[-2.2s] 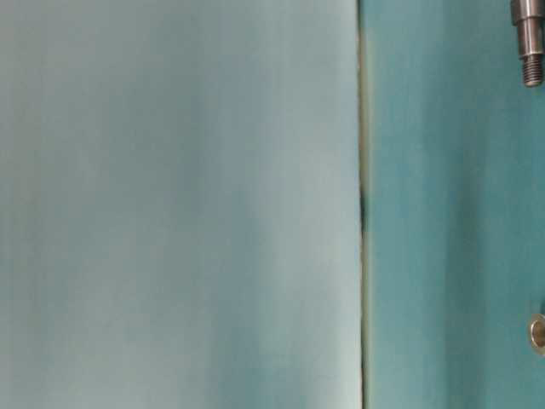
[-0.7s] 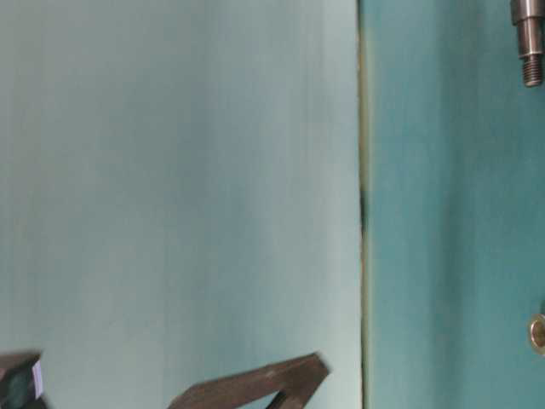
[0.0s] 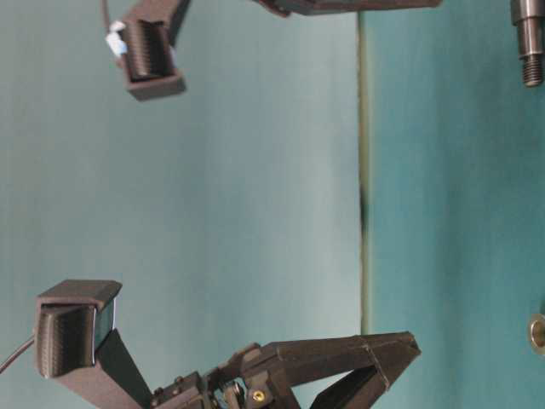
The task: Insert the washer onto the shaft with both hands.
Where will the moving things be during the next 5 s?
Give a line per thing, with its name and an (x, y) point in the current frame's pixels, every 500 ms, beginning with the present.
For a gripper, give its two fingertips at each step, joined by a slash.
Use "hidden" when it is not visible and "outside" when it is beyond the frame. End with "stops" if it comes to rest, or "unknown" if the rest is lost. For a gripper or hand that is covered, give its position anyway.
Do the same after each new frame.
left gripper: (419, 350)/(410, 336) (434, 353)/(427, 338) (477, 352)/(456, 334) (519, 351)/(486, 330) (543, 348)/(508, 326) (543, 339)/(517, 323) (543, 339)/(518, 323) (543, 339)/(518, 323) (543, 338)/(527, 325) (543, 338)/(538, 327) (543, 336)/(540, 327)
right gripper: (445, 0)/(439, 1) (451, 0)/(445, 8) (480, 1)/(450, 17) (508, 2)/(455, 26) (531, 2)/(467, 30) (543, 0)/(490, 26) (543, 0)/(500, 26) (543, 0)/(509, 27) (543, 0)/(516, 23) (543, 5)/(531, 19) (543, 11)/(538, 19)

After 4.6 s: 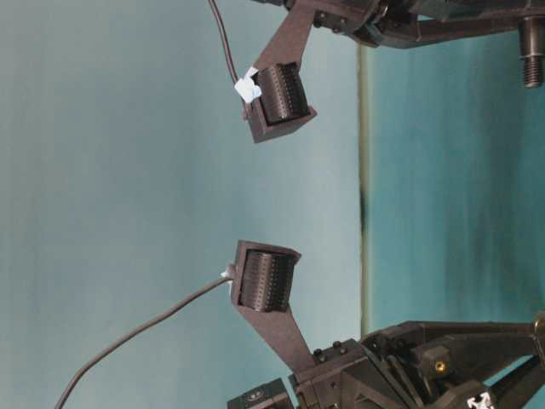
threaded steel shaft: (531, 37) (530, 38) (530, 38) (525, 40) (471, 53) (447, 68) (443, 77) (443, 84) (440, 98) (433, 111) (424, 131)
silver ring washer: (542, 330) (542, 328) (541, 327) (533, 320) (457, 291) (398, 270) (371, 256) (371, 231) (379, 195) (385, 178) (390, 177)
left gripper: (543, 337)/(540, 328) (543, 336)/(540, 326) (543, 335)/(539, 325) (543, 329)/(534, 322) (476, 305)/(461, 294) (420, 281)/(407, 273) (394, 267)/(382, 260) (394, 241)/(382, 235) (402, 203)/(391, 198) (407, 184)/(396, 181) (414, 184)/(403, 180)
right gripper: (543, 7)/(535, 19) (543, 12)/(539, 20) (543, 12)/(539, 20) (543, 16)/(534, 23) (496, 28)/(483, 33) (478, 45)/(463, 48) (478, 55)/(462, 58) (477, 64)/(462, 67) (475, 80)/(458, 82) (469, 95)/(452, 96) (459, 119)/(443, 118)

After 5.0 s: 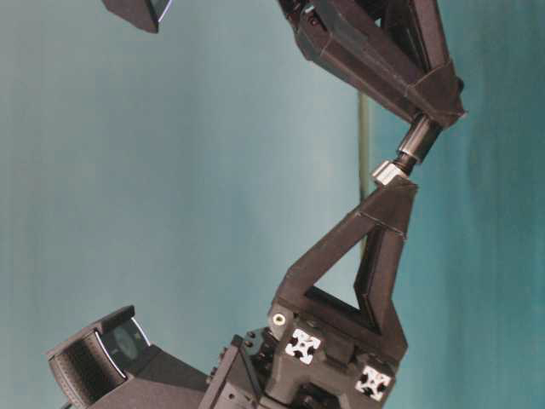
threaded steel shaft: (424, 131) (424, 132) (431, 129) (441, 125) (460, 127) (455, 139) (459, 135) (457, 127) (462, 128) (429, 122) (395, 115)
silver ring washer: (390, 177) (396, 158) (406, 156) (422, 156) (443, 159) (448, 155) (453, 142) (452, 133) (462, 134) (427, 128) (391, 123)
left gripper: (414, 184)/(403, 180) (423, 162)/(411, 160) (437, 157)/(424, 156) (456, 154)/(442, 154) (476, 158)/(462, 158) (479, 155)/(466, 154) (486, 142)/(472, 141) (486, 133)/(472, 132) (466, 124)/(454, 127) (427, 184)/(409, 180) (387, 244)/(365, 233)
right gripper: (459, 119)/(443, 118) (462, 120)/(445, 119) (467, 117)/(449, 117) (473, 114)/(454, 116) (492, 117)/(472, 120) (486, 129)/(467, 132) (490, 125)/(471, 128) (491, 117)/(471, 120) (487, 112)/(467, 115) (453, 108)/(432, 110) (418, 104)/(398, 105)

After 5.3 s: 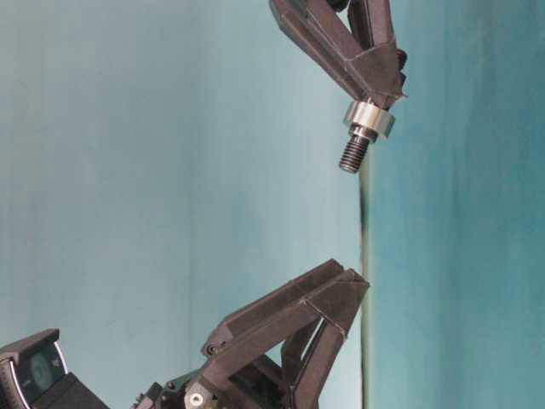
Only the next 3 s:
threaded steel shaft: (376, 112) (383, 109) (390, 106) (394, 105) stops
silver ring washer: (370, 119) (378, 116) (386, 113) (391, 112) stops
right gripper: (398, 101)/(377, 102) (405, 98)/(384, 100) (413, 96)/(392, 98) (417, 94)/(396, 96) stops

